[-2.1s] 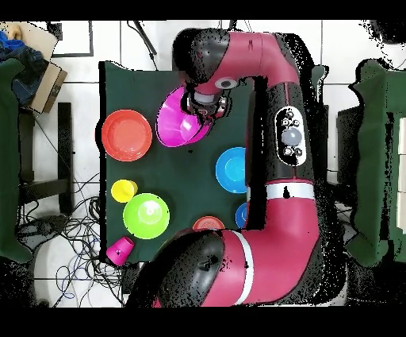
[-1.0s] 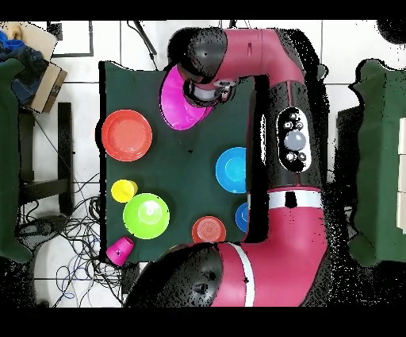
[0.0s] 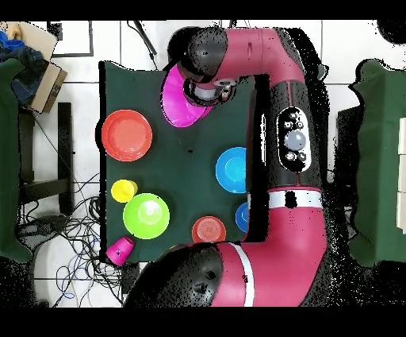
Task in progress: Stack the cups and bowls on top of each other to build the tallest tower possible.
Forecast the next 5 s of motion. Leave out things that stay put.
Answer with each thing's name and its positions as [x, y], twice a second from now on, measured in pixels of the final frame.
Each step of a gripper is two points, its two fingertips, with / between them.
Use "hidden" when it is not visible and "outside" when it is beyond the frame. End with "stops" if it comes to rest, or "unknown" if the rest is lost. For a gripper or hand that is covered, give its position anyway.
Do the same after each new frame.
large magenta bowl: [188, 95] [188, 97] [188, 98] [190, 95] [195, 89] [199, 88] [202, 86] stops
gripper: [210, 98]/[210, 98] [211, 99]/[211, 99] [211, 101]/[211, 101] [213, 98]/[213, 98] [219, 93]/[219, 93] [221, 93]/[221, 93] [224, 91]/[224, 91] stops

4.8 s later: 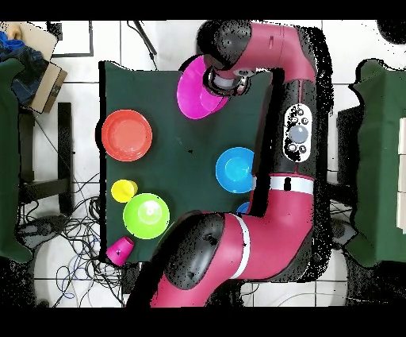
large magenta bowl: [204, 86] [204, 86] [207, 89] [220, 95] [225, 98] stops
gripper: [225, 92]/[225, 92] [225, 92]/[225, 92] [223, 91]/[228, 93] [219, 90]/[232, 94] [219, 90]/[232, 94] [219, 90]/[232, 94] [218, 90]/[232, 93] [217, 87]/[231, 90] stops

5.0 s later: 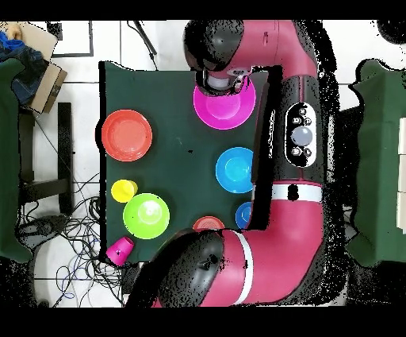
gripper: [215, 88]/[229, 91] [211, 89]/[225, 92] [208, 92]/[222, 94] [207, 94]/[221, 96] [207, 94]/[220, 96] [203, 95]/[217, 96] [195, 95]/[208, 97] [187, 96]/[201, 97] stops

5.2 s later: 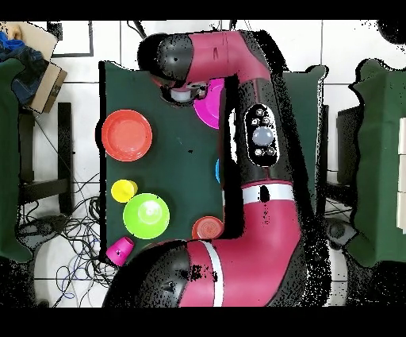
gripper: [183, 94]/[197, 95] [180, 94]/[194, 94] [179, 94]/[193, 95] [174, 96]/[187, 96] [172, 97]/[186, 96] [174, 97]/[187, 97] [174, 97]/[188, 97] [169, 99]/[182, 98] [164, 103]/[177, 102] [164, 107]/[177, 106] [162, 110]/[175, 109]

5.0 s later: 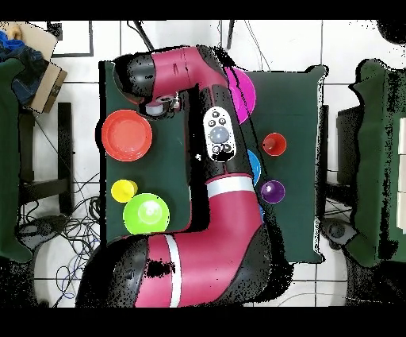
gripper: [163, 109]/[176, 108] [158, 111]/[171, 110] [153, 112]/[166, 111] [154, 114]/[167, 113] [152, 114]/[164, 113] [146, 119]/[158, 118] [151, 125]/[163, 123] [153, 124]/[165, 123] [156, 124]/[168, 122] [157, 127]/[169, 125] [152, 132]/[163, 130]

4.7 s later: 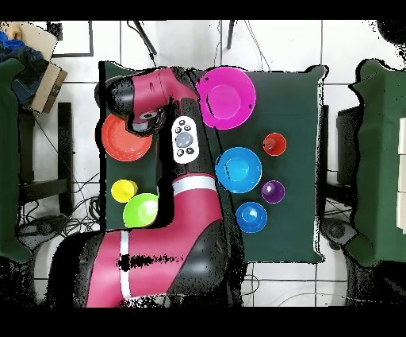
gripper: [156, 129]/[167, 128] [148, 133]/[159, 131] [146, 132]/[158, 131] [151, 128]/[163, 127] [148, 130]/[159, 129] [142, 133]/[154, 131] [147, 133]/[159, 132] [150, 132]/[160, 130] [149, 129]/[160, 128] stops

